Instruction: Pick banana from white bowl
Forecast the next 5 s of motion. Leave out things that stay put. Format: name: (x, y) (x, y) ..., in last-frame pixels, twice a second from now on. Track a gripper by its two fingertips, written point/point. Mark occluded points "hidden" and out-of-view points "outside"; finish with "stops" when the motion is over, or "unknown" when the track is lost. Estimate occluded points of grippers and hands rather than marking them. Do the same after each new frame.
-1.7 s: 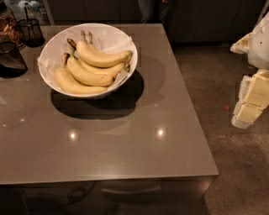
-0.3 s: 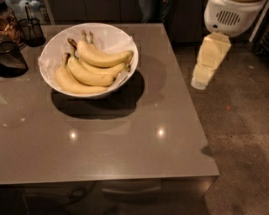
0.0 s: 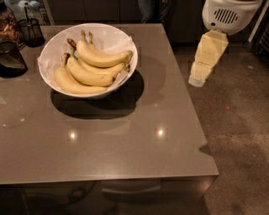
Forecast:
robot gripper with cream fingers: (195, 85)/(198, 77) (178, 80)/(181, 72) (155, 78)/(159, 70) (134, 76)/(139, 67) (126, 71)/(132, 61) (103, 66)/(111, 56) (96, 62)/(105, 51) (95, 59)/(104, 47) (92, 61)/(101, 48) (89, 62)/(99, 49) (94, 58)/(103, 46)

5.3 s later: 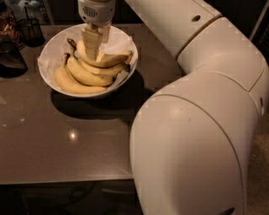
yellow banana: (99, 58) (99, 58) (99, 58) (99, 58) (99, 58) (99, 58) (99, 58) (99, 59) (98, 59) (98, 58) (95, 55)
robot gripper with cream fingers: (91, 60)/(100, 48) (88, 62)/(98, 49) (90, 61)/(98, 50) (89, 62)/(97, 52) (88, 65)/(96, 54) (89, 66)/(97, 55) (89, 67)/(97, 57) (91, 66)/(96, 58) (92, 67)/(97, 58) (93, 65)/(98, 57) (92, 63)/(98, 54)

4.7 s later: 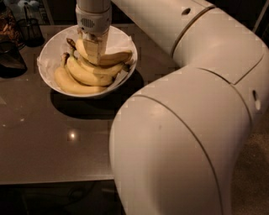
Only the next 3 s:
yellow banana: (98, 57) (93, 54) (87, 57) (81, 65) (76, 76) (75, 80) (75, 83)
robot gripper with cream fingers: (93, 63)/(99, 55) (92, 62)/(97, 53) (88, 66)/(94, 56) (84, 74)/(90, 64) (80, 87)/(86, 75) (77, 90)/(84, 77) (75, 93)/(82, 80)

